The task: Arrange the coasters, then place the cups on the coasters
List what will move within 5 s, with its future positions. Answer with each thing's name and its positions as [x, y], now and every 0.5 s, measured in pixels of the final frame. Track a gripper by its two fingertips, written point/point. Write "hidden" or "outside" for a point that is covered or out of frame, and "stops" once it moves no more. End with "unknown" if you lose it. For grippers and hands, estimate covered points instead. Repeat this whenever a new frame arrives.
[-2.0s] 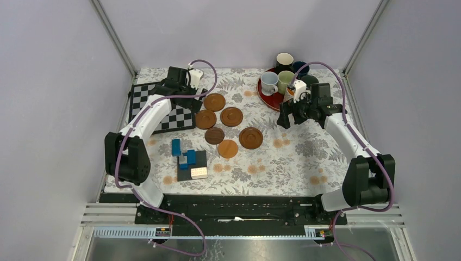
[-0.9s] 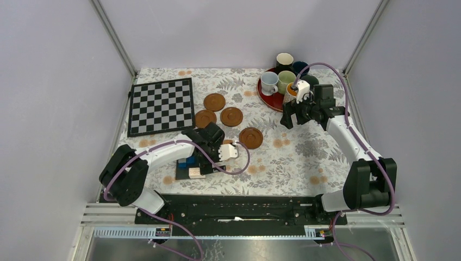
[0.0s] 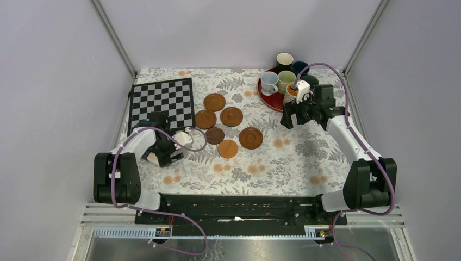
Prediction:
grey baseplate with blue and white bricks: [154, 148] [146, 147] stops
brown rimmed wooden coaster: [251, 138] [251, 138] [251, 138] [251, 138] [251, 138] [256, 139] [270, 141] [274, 143] stops
robot's left gripper: [163, 149]/[168, 165] [157, 145]/[164, 160] [202, 125]/[208, 142] [225, 131]/[231, 145] [238, 130]/[244, 143] [253, 129]/[256, 135] [273, 130]/[278, 139] [241, 104]/[249, 115] [228, 112]/[235, 124] [230, 117]/[235, 130] [238, 126]/[240, 134]
robot's right gripper: [281, 122]/[296, 114] [281, 122]/[296, 114] [281, 123]/[296, 114] [281, 125]/[296, 117] [284, 125]/[298, 118] [285, 125]/[300, 118] [297, 121]/[313, 118] [290, 127]/[304, 123] [275, 141]/[287, 134] [275, 142]/[285, 136] [279, 139]/[288, 134]

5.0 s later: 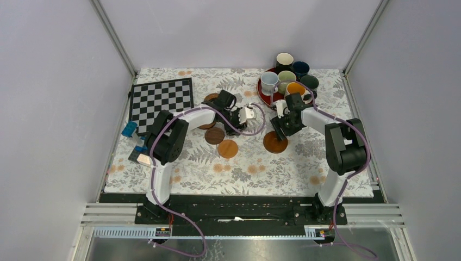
brown rimmed wooden coaster: [275, 142] [284, 135] [289, 134] stops
brown rimmed wooden coaster: [236, 124] [246, 133] [259, 135] stops
brown rimmed wooden coaster: [205, 119] [205, 119] [205, 119] [205, 119] [205, 119] [205, 119] [205, 120] [207, 131] [208, 146] [207, 151] [207, 151]
dark walnut coaster: [215, 136] [215, 136] [215, 136] [215, 136] [215, 136] [215, 136] [215, 136] [211, 149] [210, 165] [211, 172] [211, 172]
robot's left gripper: [239, 127]/[240, 134] [249, 137]/[249, 144] [263, 139]/[263, 147] [265, 137]/[266, 149] [255, 112]/[260, 125] [210, 103]/[221, 111] [209, 115]/[218, 122] [208, 129]/[216, 136] [210, 148]/[217, 155] [213, 127]/[220, 136] [217, 104]/[226, 111]
robot's right gripper: [279, 139]/[289, 134] [288, 133]/[297, 129] [293, 133]/[302, 130] [293, 134]/[303, 130] [292, 116]/[303, 112] [291, 116]/[302, 112] [290, 118]/[302, 115] stops

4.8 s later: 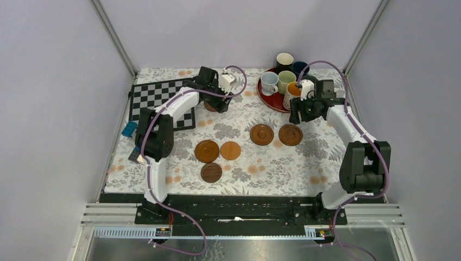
brown rimmed wooden coaster: [214, 102] [214, 103] [214, 114] [226, 129] [230, 137] [230, 137] [230, 137] [230, 137] [230, 137] hidden hidden
robot's left gripper: [218, 101]/[227, 109] [215, 103]/[224, 110] [215, 115]/[220, 119] [229, 133]/[232, 138] [234, 140]/[237, 145] [232, 134]/[237, 144] [210, 143]/[215, 152] [209, 153]/[210, 164] [186, 135]/[191, 141] [176, 126]/[184, 130] [176, 123]/[184, 127]
robot's right gripper: [290, 121]/[302, 117] [290, 120]/[302, 116] [290, 120]/[302, 116] [290, 120]/[302, 116] [290, 121]/[302, 117] [290, 121]/[302, 117] [287, 122]/[298, 118] [270, 137]/[278, 130] [242, 163]/[244, 154] [229, 163]/[230, 153] [236, 164]/[237, 157]

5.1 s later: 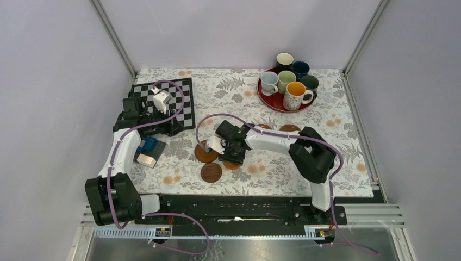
dark walnut coaster: [211, 172] [211, 172] [211, 172] [211, 172] [211, 172] [213, 172] [216, 173] [219, 173] [237, 170] [256, 166] [263, 164]
light orange wooden coaster: [233, 160] [254, 160] [280, 162] [293, 163] stops
robot's left gripper: [176, 123]/[184, 127] [176, 123]/[184, 128] [178, 124]/[186, 130] [190, 132]/[196, 140] [197, 149]/[201, 161] [206, 160]/[204, 173] [197, 166]/[195, 178] [203, 170]/[202, 182] [226, 166]/[227, 178] [248, 163]/[249, 174] [254, 159]/[256, 170]
robot's right gripper: [237, 165]/[238, 157] [255, 164]/[257, 157] [284, 166]/[287, 159] [298, 169]/[301, 161] [290, 160]/[294, 150] [280, 153]/[286, 144] [282, 142]/[290, 135] [286, 137]/[295, 131] [291, 135]/[300, 129] [295, 130]/[304, 126] [296, 130]/[306, 126]

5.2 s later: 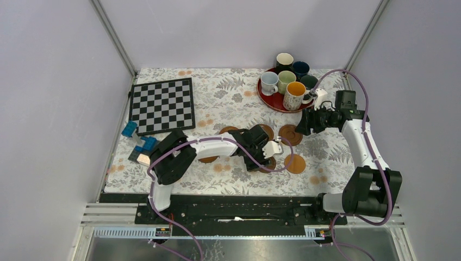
brown rimmed wooden coaster: [207, 151] [207, 151] [207, 151] [207, 151] [207, 151] [207, 151] [207, 151] [207, 151] [211, 154] [220, 158] [229, 162]
robot's left gripper: [254, 159]/[257, 170] [244, 152]/[247, 162] [224, 149]/[227, 154] [223, 148]/[226, 152] [223, 146]/[226, 150] [223, 145]/[226, 150] [203, 134]/[208, 141] [196, 142]/[201, 150] [207, 149]/[210, 155] [222, 156]/[225, 162] [229, 155]/[232, 161]

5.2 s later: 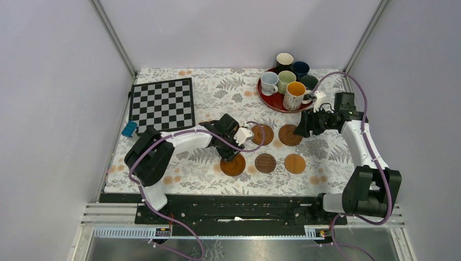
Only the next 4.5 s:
robot's left gripper: [229, 154]/[232, 160] [228, 154]/[232, 160] [228, 154]/[232, 160] [227, 149]/[233, 158] [203, 116]/[217, 127] [198, 117]/[212, 128] stops
robot's right gripper: [294, 132]/[304, 128] [294, 132]/[304, 128] [294, 132]/[304, 128] [294, 133]/[303, 128] [295, 122]/[309, 116] [305, 96]/[316, 84] [309, 97]/[316, 85] [306, 104]/[309, 98] [303, 105]/[305, 100] [299, 111]/[302, 106]

